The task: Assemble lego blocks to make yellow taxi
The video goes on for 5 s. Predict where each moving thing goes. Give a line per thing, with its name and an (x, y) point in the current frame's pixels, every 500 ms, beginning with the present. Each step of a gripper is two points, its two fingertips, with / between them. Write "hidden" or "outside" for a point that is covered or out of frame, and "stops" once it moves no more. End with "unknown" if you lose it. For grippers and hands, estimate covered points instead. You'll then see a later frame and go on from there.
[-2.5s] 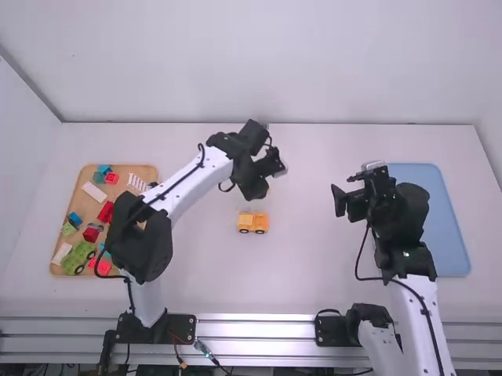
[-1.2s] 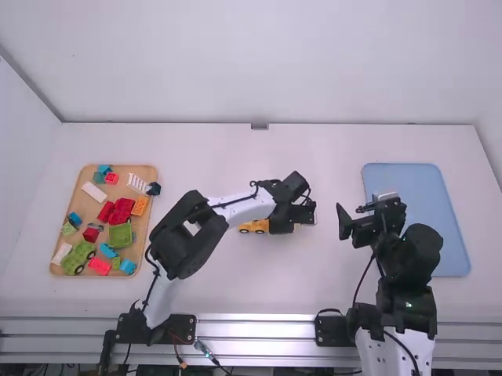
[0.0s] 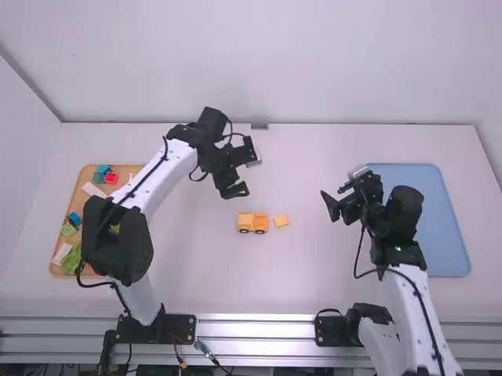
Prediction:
small yellow brick: (282, 221) (282, 221) (282, 221) (281, 221) (277, 218) (272, 215) (265, 217) (263, 215) (263, 216) stops
robot's left gripper: (238, 165)/(247, 193) (230, 172)/(233, 199) (243, 200)/(240, 230) (243, 200)/(242, 230) (249, 209)/(247, 238) (257, 213)/(256, 235) (257, 215)/(256, 230) (260, 214)/(259, 229) stops
robot's right gripper: (321, 191)/(351, 172) (284, 216)/(293, 190) (280, 230)/(279, 208) (282, 226)/(281, 219) (281, 224)/(280, 216) (268, 217)/(267, 209) (264, 222)/(264, 214) (263, 221)/(263, 213) (264, 220)/(264, 212) (264, 225)/(265, 214) (266, 231)/(266, 213)

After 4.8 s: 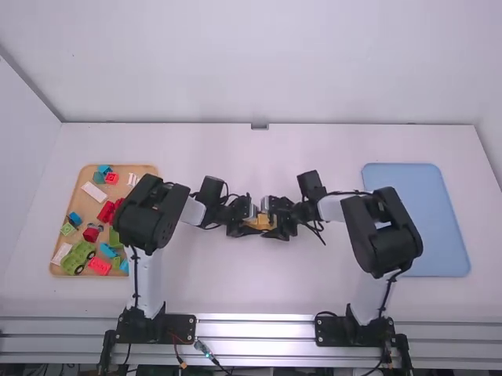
robot's left gripper: (261, 215)/(261, 231) (261, 215)/(261, 231) (261, 215)/(261, 231) (261, 215)/(261, 231) (261, 215)/(261, 231) (261, 215)/(261, 230) (260, 214)/(260, 230) (260, 213)/(260, 229) (262, 211)/(261, 238) (226, 202)/(233, 229) (151, 186)/(181, 197)
robot's right gripper: (262, 235)/(262, 213) (264, 217)/(264, 217) (264, 225)/(264, 225) (264, 220)/(264, 220) (259, 219)/(259, 219) (268, 216)/(268, 216) (265, 216)/(265, 216) (265, 214)/(265, 214) (282, 207)/(289, 179) (276, 208)/(282, 179) (270, 202)/(279, 174)

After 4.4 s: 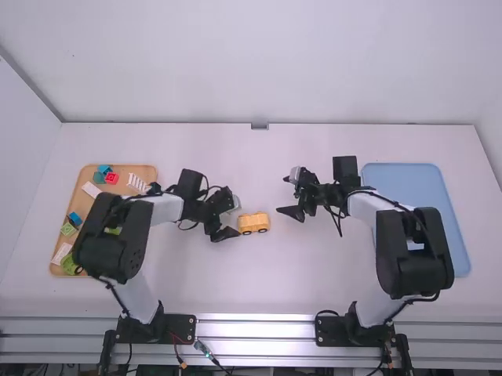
robot's left gripper: (235, 209)/(240, 235) (163, 184)/(190, 199) (118, 204)/(138, 204) (129, 199)/(141, 200) (134, 201)/(145, 202) (135, 204)/(145, 205) (136, 207)/(145, 208) (133, 204)/(145, 205) stops
robot's right gripper: (277, 209)/(284, 180) (270, 203)/(279, 175) (276, 199)/(286, 171) stops

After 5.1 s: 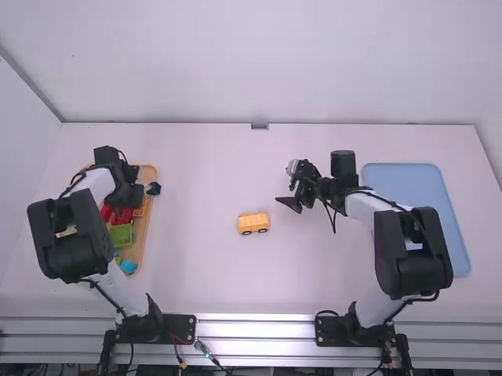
orange-yellow roof brick: (140, 207) (140, 207) hidden hidden hidden (142, 167) (195, 169) (236, 170) (238, 172) (254, 182) (284, 198)
robot's left gripper: (129, 202)/(141, 203) (136, 201)/(149, 202) (135, 203)/(147, 204) (135, 209)/(146, 210) (138, 212)/(145, 212) (134, 191)/(141, 192) (203, 163)/(207, 169) (240, 170)/(241, 177) (240, 172)/(242, 179) (236, 165)/(243, 191) (212, 164)/(226, 184)
robot's right gripper: (276, 197)/(287, 170) (276, 197)/(287, 170) (276, 198)/(287, 170) (276, 197)/(287, 170) (276, 197)/(287, 170) (270, 184)/(283, 157) (249, 183)/(249, 155) (240, 184)/(234, 162) (238, 176)/(236, 166) (239, 169)/(239, 162) (284, 202)/(287, 195)

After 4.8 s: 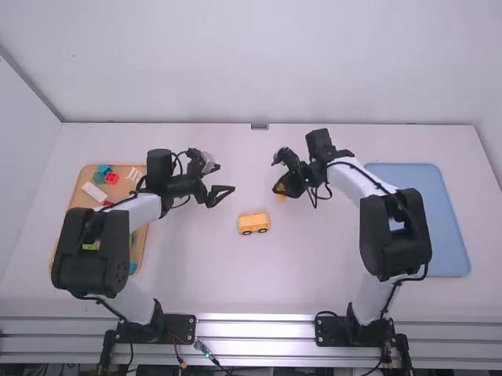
orange-yellow roof brick: (281, 192) (288, 206) (294, 218) (294, 218) (294, 218) (295, 219) (295, 219) (288, 220) (272, 218) (261, 217) (258, 217)
robot's left gripper: (221, 167)/(234, 188) (207, 165)/(221, 184) (207, 165)/(221, 185) (222, 188)/(230, 212) (247, 198)/(249, 227) (247, 204)/(248, 233) (244, 209)/(247, 238) (251, 211)/(253, 239) (252, 215)/(253, 232) stops
robot's right gripper: (273, 189)/(278, 184) (289, 214)/(290, 206) (287, 225)/(288, 206) (285, 222)/(286, 195) (293, 230)/(295, 202) (292, 233)/(294, 209) (294, 226)/(295, 214) (292, 227)/(292, 219) (271, 221)/(269, 213) (256, 221)/(254, 213) (254, 222)/(253, 214)

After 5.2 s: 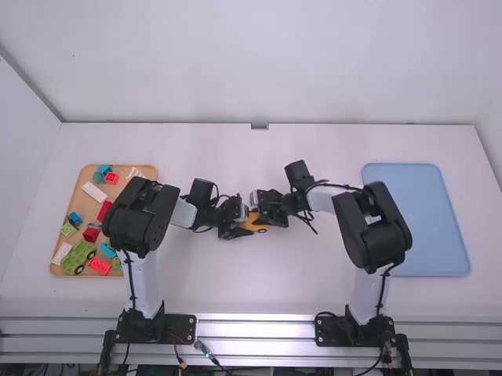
yellow toy car: (253, 222) (254, 222) (254, 222) (254, 222) (257, 217) (317, 180) (352, 182) (376, 196) (396, 207) (396, 207) hidden
small yellow brick: (261, 219) (262, 219) (263, 218) (263, 218) (265, 213) (324, 176) (357, 181) (380, 199) (398, 214) hidden hidden
orange-yellow roof brick: (257, 217) (256, 217) (254, 216) (254, 216) (256, 211) (317, 177) (353, 179) (378, 193) (399, 204) hidden hidden
robot's left gripper: (252, 215)/(253, 232) (252, 214)/(253, 231) (252, 207)/(254, 235) (231, 187)/(238, 216) (191, 159)/(212, 184) (181, 158)/(206, 179) (179, 155)/(205, 176) (167, 154)/(198, 168) (159, 146)/(195, 160) (121, 147)/(162, 155) (132, 182)/(157, 184)
robot's right gripper: (253, 222)/(252, 214) (253, 227)/(252, 212) (262, 228)/(261, 199) (254, 235)/(255, 208) (251, 224)/(252, 211) (305, 187)/(313, 174) (393, 190)/(411, 190) (382, 206)/(411, 211) (376, 164)/(413, 163) (360, 145)/(399, 140) (367, 155)/(394, 155)

